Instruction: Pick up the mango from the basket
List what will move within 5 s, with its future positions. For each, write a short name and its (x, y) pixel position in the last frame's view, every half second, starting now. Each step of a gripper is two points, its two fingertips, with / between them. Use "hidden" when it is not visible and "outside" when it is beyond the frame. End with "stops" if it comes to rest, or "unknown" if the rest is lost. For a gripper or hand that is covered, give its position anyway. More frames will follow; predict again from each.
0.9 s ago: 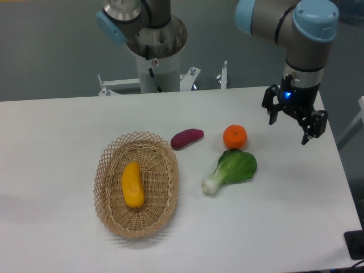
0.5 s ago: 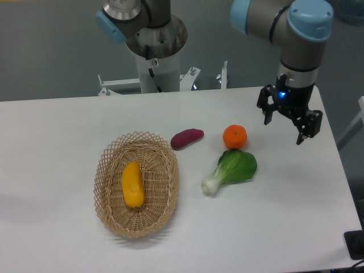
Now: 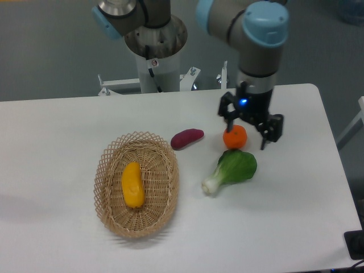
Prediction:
yellow mango: (133, 185) (133, 185) (133, 185) (133, 185) (133, 185) (133, 185) (133, 185) (136, 184) (139, 185) (153, 189) (203, 180)
gripper: (262, 146)/(231, 131) (204, 159)/(171, 148) (178, 176)/(144, 168) (158, 178)/(126, 172) (149, 188)/(118, 182) (150, 192)/(119, 186) (149, 192)/(119, 187) (148, 194)/(123, 189) (145, 194)/(126, 191) (160, 198)/(139, 195) (214, 191)/(192, 186)

